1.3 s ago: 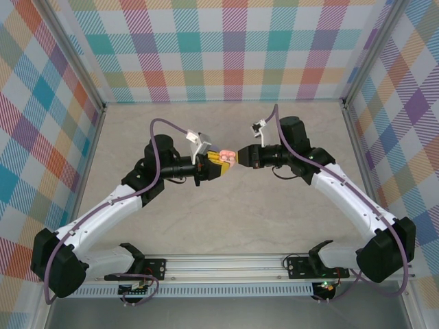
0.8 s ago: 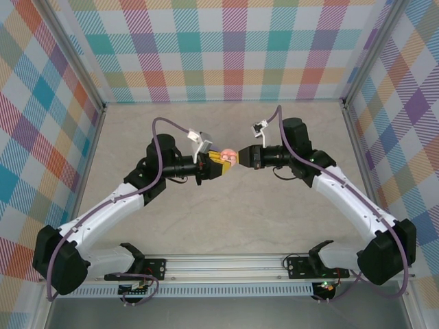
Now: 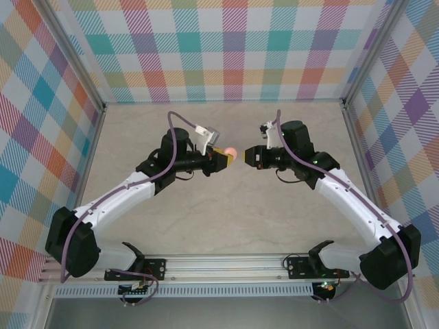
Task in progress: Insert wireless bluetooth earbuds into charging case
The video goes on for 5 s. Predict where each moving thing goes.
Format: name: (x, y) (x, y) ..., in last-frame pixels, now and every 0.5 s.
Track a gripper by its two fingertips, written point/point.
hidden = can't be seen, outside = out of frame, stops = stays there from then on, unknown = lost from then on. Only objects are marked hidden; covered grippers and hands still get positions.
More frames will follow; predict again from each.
pink round earbud charging case: (230, 154) (234, 155) hidden hidden (237, 170) stops
robot's left gripper: (228, 155)/(230, 157) (232, 156)/(236, 157) (236, 167)/(240, 167) (236, 171)/(241, 171) (231, 171)/(242, 171) (217, 164)/(232, 166) (192, 161)/(210, 165) (152, 161)/(176, 164) (132, 168)/(157, 170) (136, 167)/(160, 167) (141, 163)/(164, 164)
robot's right gripper: (246, 153)/(249, 152) (257, 157)/(262, 157) (258, 160)/(263, 160) (258, 160)/(263, 160) (259, 160)/(266, 160) (268, 163)/(277, 163) (283, 163)/(295, 164) (303, 174)/(320, 178) (300, 169)/(319, 172) (299, 168)/(318, 170) (299, 160)/(318, 162)

